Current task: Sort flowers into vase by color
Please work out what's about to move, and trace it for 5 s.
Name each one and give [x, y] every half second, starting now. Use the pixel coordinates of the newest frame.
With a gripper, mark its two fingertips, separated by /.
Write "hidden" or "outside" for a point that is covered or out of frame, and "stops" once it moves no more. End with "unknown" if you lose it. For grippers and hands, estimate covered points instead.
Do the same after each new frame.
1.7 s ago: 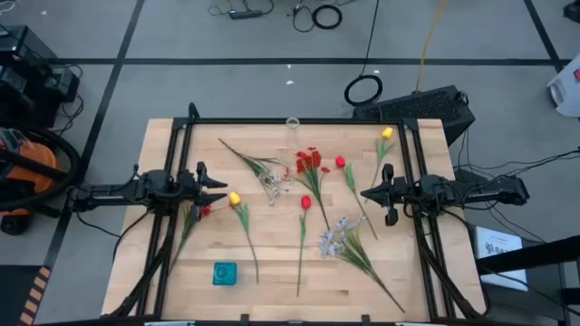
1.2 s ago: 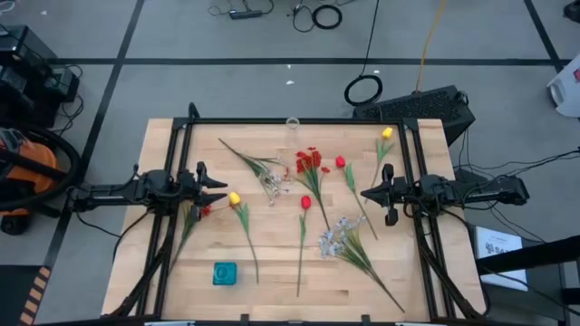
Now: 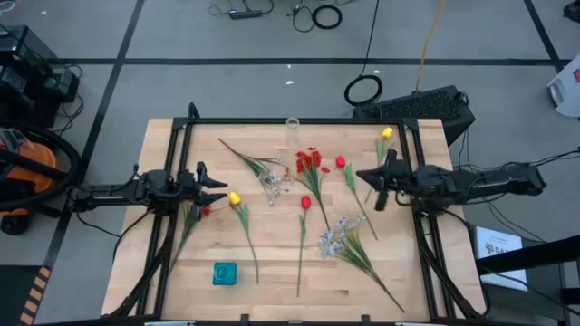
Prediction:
red flower bunch: [312, 176] [312, 176] [312, 176] [310, 173] [307, 169] [305, 165] [307, 132] [288, 72] [289, 63] [288, 76] [292, 92]
robot's right gripper: [355, 173]/[355, 173] [328, 160]/[328, 160] [321, 180]/[323, 179] [318, 192]/[326, 187] [313, 197]/[320, 193] [317, 191]/[317, 191] [316, 148]/[316, 148] [291, 94]/[291, 94] [288, 87]/[288, 87] [292, 96]/[292, 96] [291, 111]/[291, 110]

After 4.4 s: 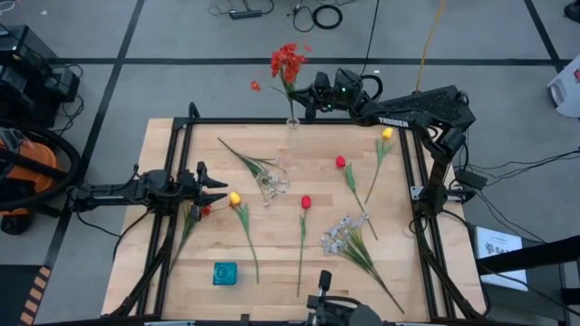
red flower bunch: [287, 72] [292, 91] [293, 99] [302, 105] [306, 106] stops
robot's left gripper: [227, 187]/[227, 195] [227, 187]/[227, 195] [227, 187]/[227, 195] [227, 187]/[227, 195] [227, 187]/[227, 195] [227, 187]/[227, 195] [227, 185]/[226, 194] [222, 163]/[223, 170] [230, 150]/[233, 156] [233, 158]/[232, 164] [234, 153]/[232, 159]
robot's right gripper: [289, 94]/[289, 94] [293, 108]/[293, 108] [292, 119]/[293, 116] [303, 120]/[306, 113] [317, 136]/[322, 131] [332, 168]/[333, 167] [336, 209]/[336, 209] stops

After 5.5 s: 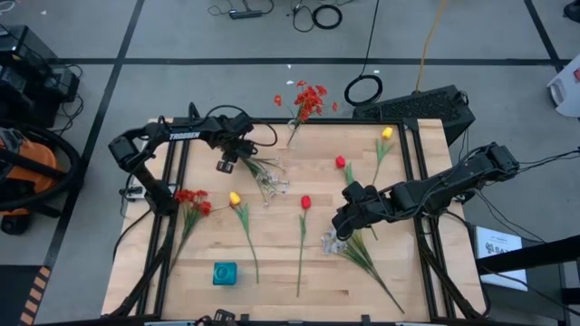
white flower bunch: [261, 174] [260, 174] [265, 166] [256, 132] [250, 161] [227, 191] [221, 217] [217, 234] [220, 244] [228, 253] [241, 260]
robot's left gripper: [238, 152]/[236, 158] [238, 157]/[237, 161] [234, 165]/[234, 165] [241, 161]/[241, 161] [254, 188]/[255, 188] [238, 224]/[238, 225] [222, 252]/[222, 253] [217, 259]/[217, 259] [223, 262]/[223, 262] [225, 268]/[225, 268] [229, 266]/[229, 273]

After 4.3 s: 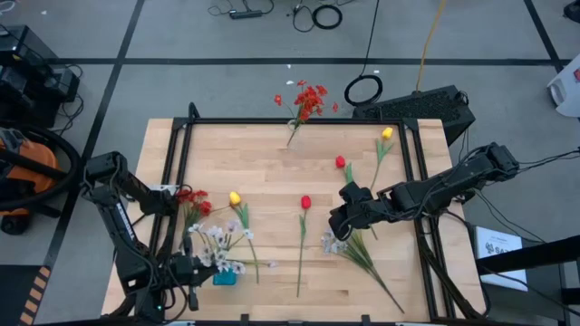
white flower bunch: [223, 251] [236, 257] [248, 264] [238, 253] [230, 244] stops
robot's left gripper: [225, 266]/[225, 266] [228, 264]/[229, 269] [226, 270]/[227, 278] [212, 275]/[211, 283] [198, 261]/[198, 268] [195, 228]/[196, 234] [207, 211]/[209, 216] [225, 199]/[227, 203] [226, 192]/[229, 197] stops
robot's right gripper: [331, 213]/[331, 213] [328, 214]/[328, 214] [326, 214]/[326, 214] [316, 224]/[316, 224] [316, 224]/[316, 224] [317, 229]/[317, 229] [329, 193]/[329, 193] [363, 167]/[363, 167] [369, 160]/[369, 160] [353, 174]/[358, 172] [347, 182]/[353, 178]

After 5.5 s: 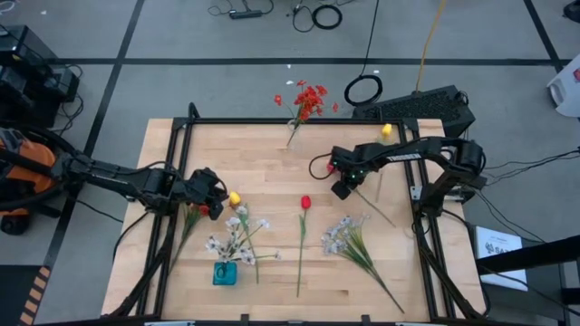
red tulip: [354, 190] [324, 147] [296, 111] [288, 105] [286, 108] [287, 117] [290, 125] stops
robot's left gripper: [226, 192]/[229, 196] [226, 188]/[229, 193] [228, 178]/[231, 183] [229, 180]/[231, 185] [229, 180]/[231, 185] [229, 180]/[231, 185] [229, 180]/[231, 185] [228, 178]/[231, 183] [228, 175]/[231, 180] [224, 176]/[228, 179] [209, 202]/[214, 204]
robot's right gripper: [349, 186]/[349, 186] [319, 153]/[320, 153] [294, 94]/[294, 94] [288, 96]/[288, 96] [285, 103]/[285, 103] [283, 116]/[284, 114] [289, 122]/[295, 116] [306, 131]/[313, 125] [331, 148]/[337, 144] [347, 162]/[349, 161] [347, 190]/[347, 190]

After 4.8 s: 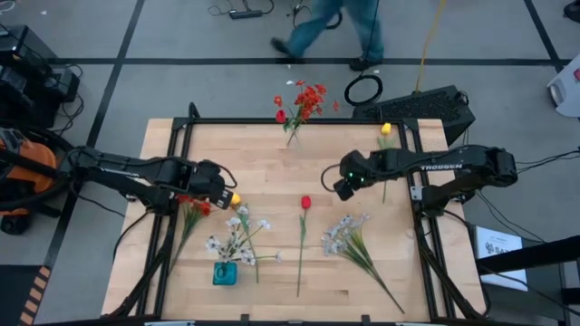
red flower bunch: [190, 216] [190, 216] [190, 216] [188, 217] [189, 218] [190, 219] [195, 213] [217, 170] [238, 121] [241, 94] [240, 78]
robot's left gripper: [217, 192]/[222, 194] [202, 219]/[207, 222] [183, 236]/[188, 239] [178, 240]/[184, 242] [175, 237]/[181, 240] [181, 241]/[187, 243] [192, 235]/[193, 235] [214, 192]/[215, 192] [232, 141]/[233, 142] [246, 105]/[247, 106] [260, 100]/[260, 100]
robot's right gripper: [348, 181]/[349, 181] [343, 195]/[343, 195] [338, 196]/[338, 196] [337, 196]/[337, 196] [337, 197]/[337, 197] [337, 197]/[337, 197] [333, 196]/[333, 196] [331, 196]/[331, 196] [325, 192]/[325, 192] [325, 191]/[325, 191] [322, 188]/[322, 188]

